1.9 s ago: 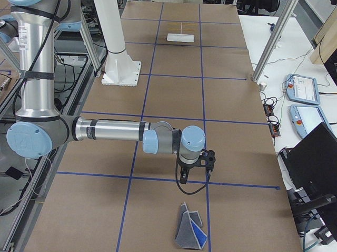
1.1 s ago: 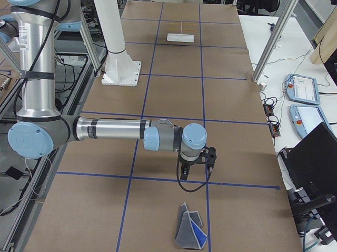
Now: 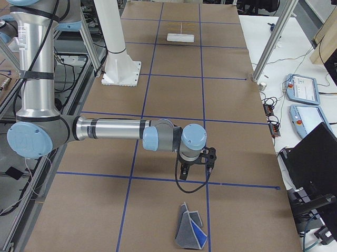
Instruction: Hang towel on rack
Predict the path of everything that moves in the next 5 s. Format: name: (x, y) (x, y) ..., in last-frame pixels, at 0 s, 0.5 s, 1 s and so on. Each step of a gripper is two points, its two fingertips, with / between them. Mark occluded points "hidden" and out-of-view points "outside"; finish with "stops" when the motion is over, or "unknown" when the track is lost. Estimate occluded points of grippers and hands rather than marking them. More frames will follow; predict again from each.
robot's left gripper: outside outside outside outside/(195, 1) (197, 3)/(197, 8) (198, 4)/(199, 9) stops
robot's right gripper: (187, 157)/(183, 175) (187, 158)/(183, 177) (187, 158)/(184, 177) (190, 157)/(187, 175) (190, 165)/(188, 183) (188, 187)/(187, 206) (187, 203)/(187, 223) (184, 207)/(185, 226) (184, 210)/(185, 227) (186, 210)/(188, 228) (187, 214)/(188, 227)

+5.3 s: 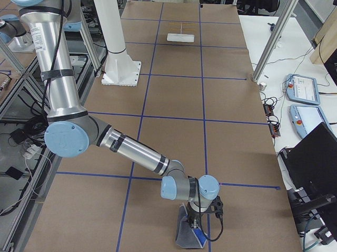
blue and grey towel: (190, 230) (205, 205) (220, 180) (222, 150) (212, 117) (203, 84) (198, 73) (195, 66) (192, 62) stops
robot's left gripper: (201, 4)/(202, 9) (201, 4)/(202, 8) (202, 3)/(202, 8) (206, 4)/(208, 9) (208, 17)/(211, 20) (207, 29)/(210, 32) (203, 40)/(208, 42) (197, 48)/(202, 49) (196, 50)/(202, 51) (197, 50)/(203, 49) (199, 52)/(205, 51)
robot's right gripper: (189, 219)/(189, 221) (204, 212)/(204, 213) (225, 180)/(225, 181) (232, 134)/(232, 135) (221, 94)/(221, 95) (204, 68)/(204, 68) (193, 57)/(194, 57) (193, 52)/(193, 52) (193, 51)/(194, 51) (192, 51)/(193, 52) (191, 49)/(191, 49)

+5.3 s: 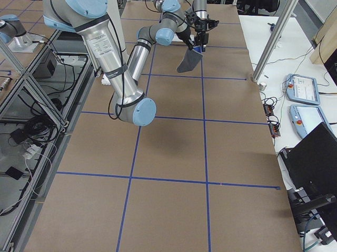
blue and grey towel: (190, 60) (191, 61) (190, 65) (194, 53) (199, 38) (203, 24) (192, 26) (182, 28) stops
robot's left gripper: (199, 54)/(204, 53) (201, 55)/(201, 54) (201, 54)/(201, 54) (208, 48)/(208, 48) (216, 33)/(216, 33) (207, 17)/(207, 17) (191, 14)/(192, 14) (184, 13)/(184, 13) (184, 13)/(184, 13) (185, 15)/(185, 15) (188, 14)/(189, 14)
robot's right gripper: (191, 49)/(192, 50) (192, 50)/(192, 50) (190, 48)/(192, 51) (187, 47)/(193, 56) (192, 68)/(200, 76) (200, 92)/(209, 102) (202, 116)/(209, 129) (199, 125)/(203, 140) (201, 129)/(205, 145) stops

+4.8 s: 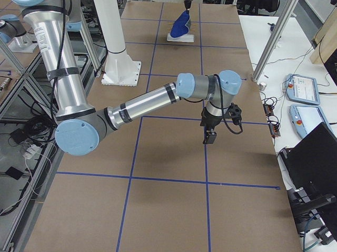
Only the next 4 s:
robot's left gripper: (187, 15)/(187, 15) (189, 12)/(190, 13) (188, 9)/(189, 11) outside/(192, 0) outside outside outside stops
robot's right gripper: (202, 127)/(205, 143) (200, 129)/(203, 146) (193, 142)/(196, 159) (190, 149)/(193, 166) (187, 153)/(188, 170) (181, 158)/(181, 176) stops

